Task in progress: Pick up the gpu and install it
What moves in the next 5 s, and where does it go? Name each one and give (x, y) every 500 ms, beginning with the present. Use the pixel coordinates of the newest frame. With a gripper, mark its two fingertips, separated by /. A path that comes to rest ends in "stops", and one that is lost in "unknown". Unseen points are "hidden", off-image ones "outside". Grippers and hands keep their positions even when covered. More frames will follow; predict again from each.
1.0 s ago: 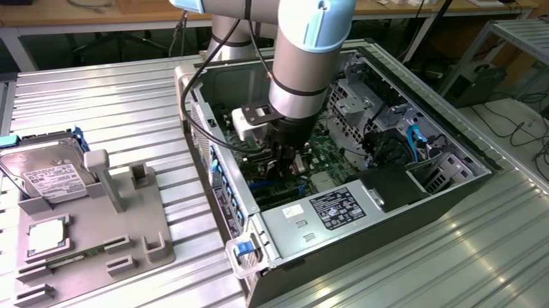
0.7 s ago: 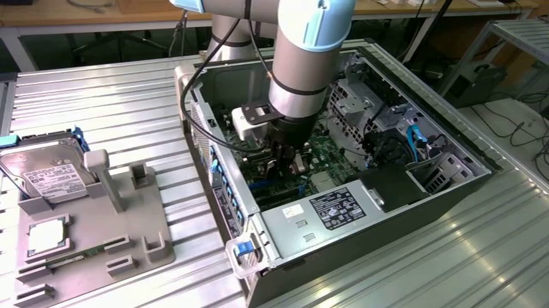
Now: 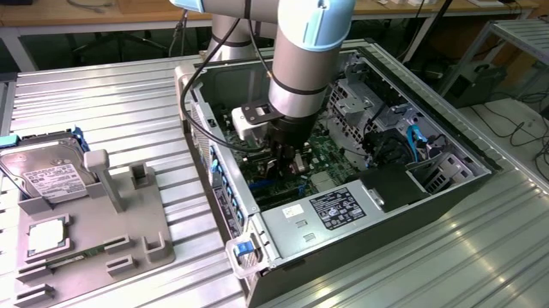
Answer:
gripper: (277, 169)/(280, 177) (276, 169)/(280, 177) (275, 170)/(279, 178) (275, 172)/(279, 179) (275, 173)/(278, 180) (274, 174)/(278, 182) (274, 174)/(278, 182) (273, 173)/(279, 183) (274, 168)/(280, 178) (276, 160)/(282, 171) (278, 154)/(284, 165)

